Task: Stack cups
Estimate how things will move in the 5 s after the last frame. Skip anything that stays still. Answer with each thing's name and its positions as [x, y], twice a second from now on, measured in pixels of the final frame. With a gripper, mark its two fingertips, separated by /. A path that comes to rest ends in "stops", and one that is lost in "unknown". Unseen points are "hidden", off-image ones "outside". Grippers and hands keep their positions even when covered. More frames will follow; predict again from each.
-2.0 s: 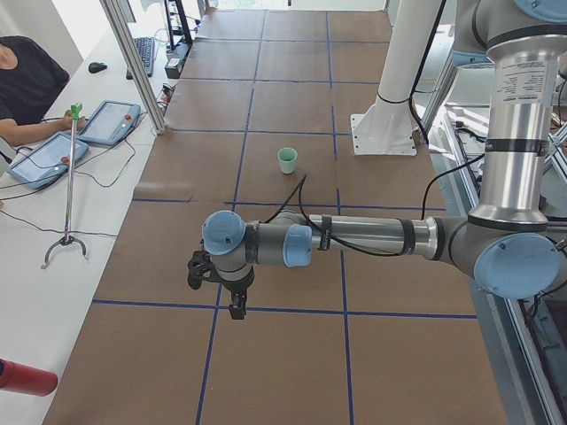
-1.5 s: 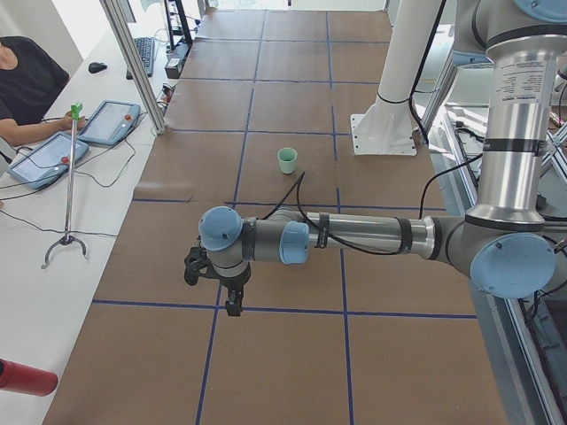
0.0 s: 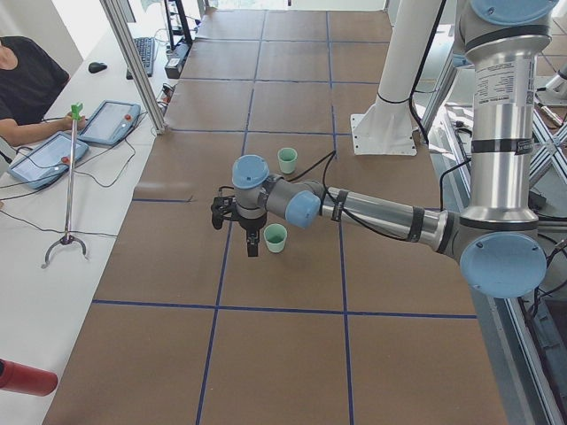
light green cup: [276, 238] [276, 238] [276, 238] [276, 238] [275, 232] [272, 211] [269, 189] [273, 168] [281, 146] [284, 137] [282, 143]
black robot gripper: [252, 257]/[253, 251] [269, 261]/[269, 256] [273, 261]/[273, 255] [275, 259]/[275, 254] [274, 250]/[274, 246] [274, 224]/[274, 220] [273, 198]/[273, 195] [278, 175]/[279, 172] [286, 154]/[289, 151] [289, 145]/[293, 141] [286, 149]/[290, 146]

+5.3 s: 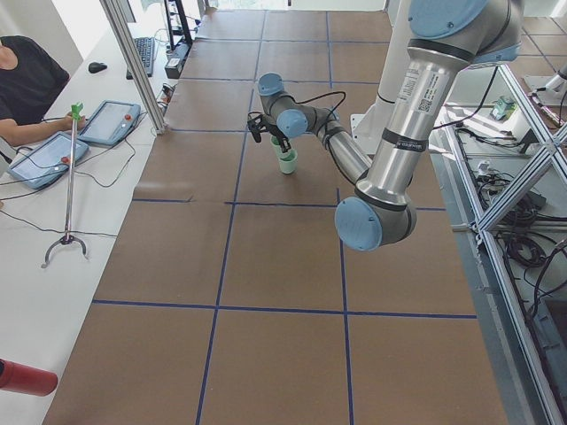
light green cup: [281, 147] [283, 150] [285, 154] stops
black robot gripper: [284, 152]/[289, 149] [286, 153]/[290, 150] [287, 153]/[291, 151] [286, 157]/[290, 154] [262, 200]/[265, 197] [237, 244]/[239, 239] [227, 279]/[228, 274] [237, 303]/[239, 297] [248, 326]/[249, 320] stops

